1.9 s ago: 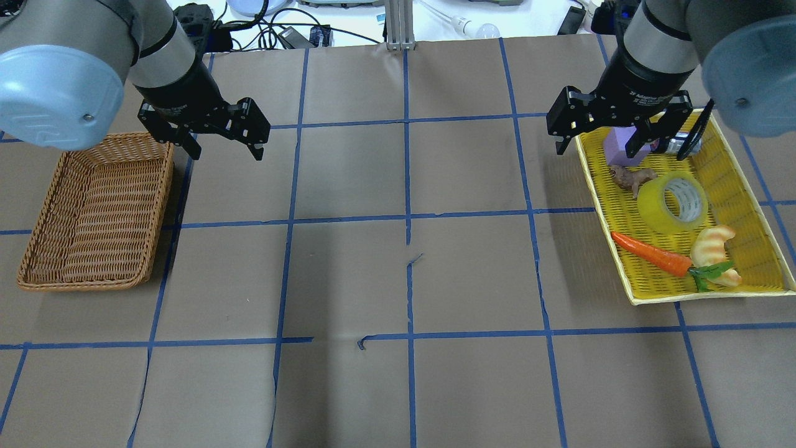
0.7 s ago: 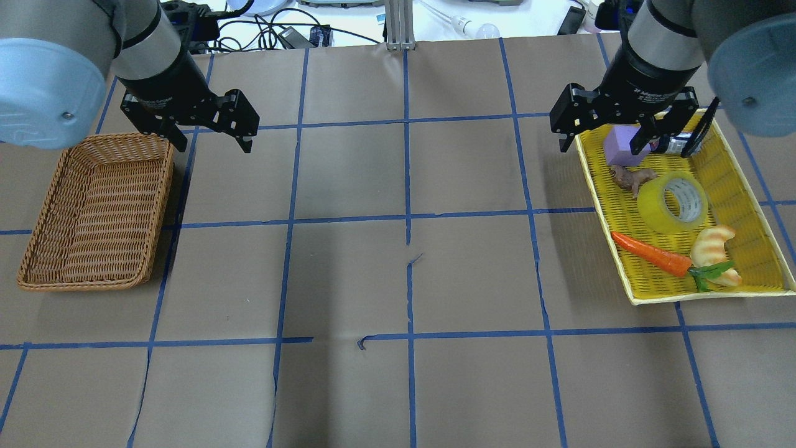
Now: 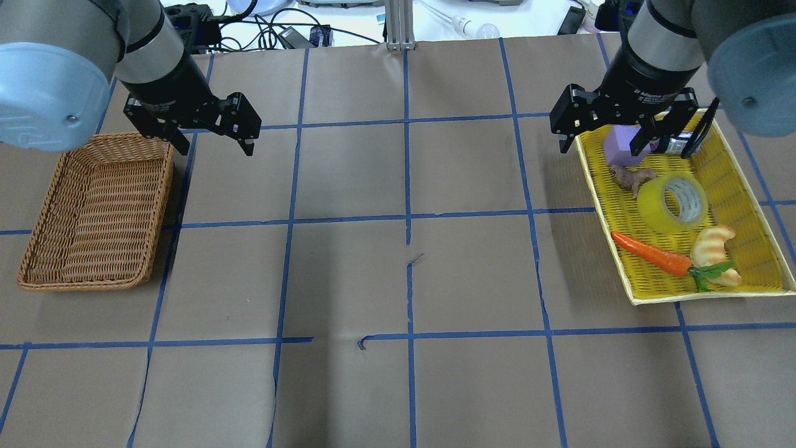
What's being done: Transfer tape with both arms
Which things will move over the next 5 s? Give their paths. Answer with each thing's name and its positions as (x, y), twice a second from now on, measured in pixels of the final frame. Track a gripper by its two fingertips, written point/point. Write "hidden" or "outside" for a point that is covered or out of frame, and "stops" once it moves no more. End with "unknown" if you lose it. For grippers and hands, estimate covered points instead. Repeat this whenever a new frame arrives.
yellow tape roll: (673, 203) (673, 203) (673, 203) (673, 203) (673, 203) (673, 203) (673, 203) (681, 192) (688, 177) (623, 165) (494, 195)
robot's right gripper: (564, 148)/(628, 151) (565, 152)/(629, 155) (618, 139)/(681, 144) (639, 145)/(693, 150) (640, 171)/(691, 179) (636, 186)/(684, 195) (637, 190)/(673, 197) (655, 181)/(666, 183) (659, 169)/(671, 171) (591, 150)/(603, 152) (463, 183)/(474, 186)

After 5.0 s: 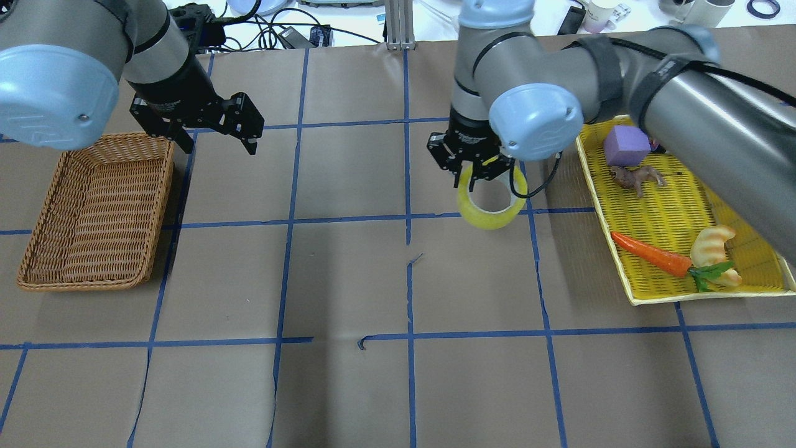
yellow tape roll: (491, 195) (413, 238) (380, 259) (368, 264) (366, 265) (366, 265) (366, 265) (366, 265) (366, 265) (365, 264) (348, 252)
robot's left gripper: (193, 149)/(252, 149) (194, 149)/(252, 149) (195, 150)/(253, 150) (195, 149)/(252, 149) (201, 150)/(258, 150) (241, 182)/(296, 179) (302, 231)/(353, 228) (314, 257)/(360, 256) (305, 262)/(350, 263) (317, 261)/(354, 261) (329, 258)/(339, 257)
robot's right gripper: (461, 184)/(473, 186) (385, 223)/(395, 227) (353, 244)/(362, 249) (333, 241)/(357, 256) (388, 187)/(432, 206) (522, 141)/(576, 153) (577, 134)/(639, 145) (568, 137)/(632, 145) stops

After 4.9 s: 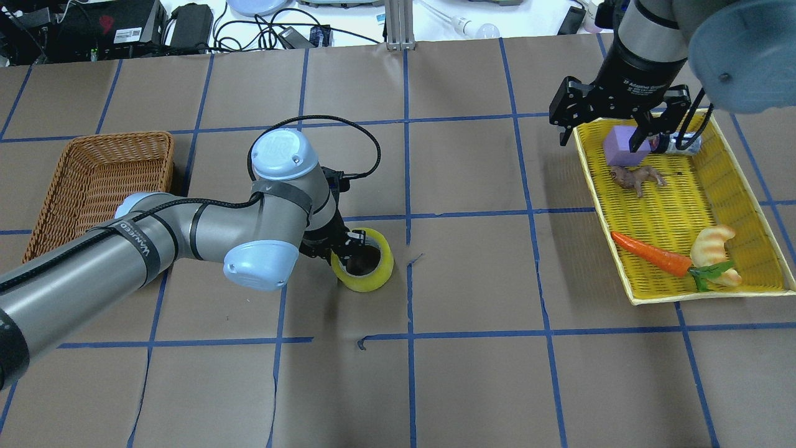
yellow tape roll: (362, 259) (308, 234) (193, 233) (97, 233) (99, 227) stops
robot's left gripper: (332, 261)/(344, 261) (284, 237)/(295, 237) (154, 213)/(165, 214) (59, 230)/(69, 232) (58, 218)/(67, 220) (70, 209)/(86, 212) (80, 176)/(108, 182) (159, 168)/(193, 168) (225, 179)/(268, 177) (207, 173)/(269, 170) (195, 166)/(260, 161)

